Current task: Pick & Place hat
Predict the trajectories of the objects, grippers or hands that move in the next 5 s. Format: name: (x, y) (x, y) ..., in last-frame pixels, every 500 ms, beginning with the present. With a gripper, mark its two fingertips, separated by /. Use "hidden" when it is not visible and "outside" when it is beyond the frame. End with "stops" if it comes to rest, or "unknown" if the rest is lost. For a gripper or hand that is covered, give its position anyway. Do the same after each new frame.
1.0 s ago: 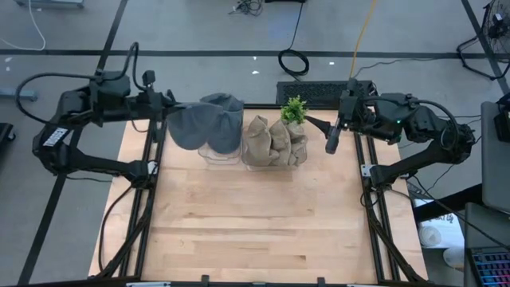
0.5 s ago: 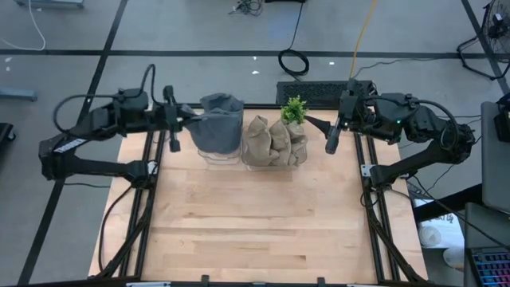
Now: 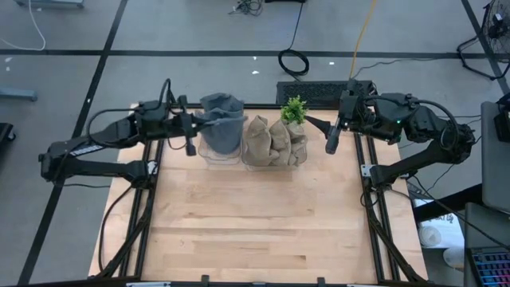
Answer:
robot's left gripper: (214, 122)/(214, 122) (218, 135)/(218, 135) (220, 139)/(220, 139) (214, 126)/(215, 127) (207, 119)/(210, 124) (202, 109)/(207, 115) (189, 103)/(191, 119) (156, 114)/(155, 131) (140, 123)/(140, 140) (157, 131)/(158, 148) (175, 137)/(175, 154)
robot's right gripper: (303, 116)/(309, 101) (296, 123)/(302, 108) (285, 131)/(290, 117) (276, 139)/(281, 125) (274, 147)/(278, 133) (274, 144)/(277, 130) (275, 138)/(279, 123) (299, 148)/(300, 133) (317, 154)/(317, 141) (313, 164)/(313, 152) (315, 168)/(316, 157)

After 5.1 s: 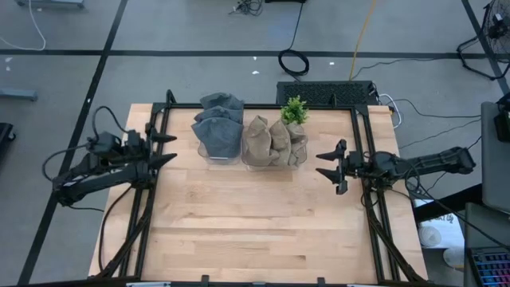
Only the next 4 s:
robot's left gripper: (177, 138)/(177, 154) (189, 140)/(190, 154) (195, 137)/(198, 149) (196, 139)/(199, 151) stops

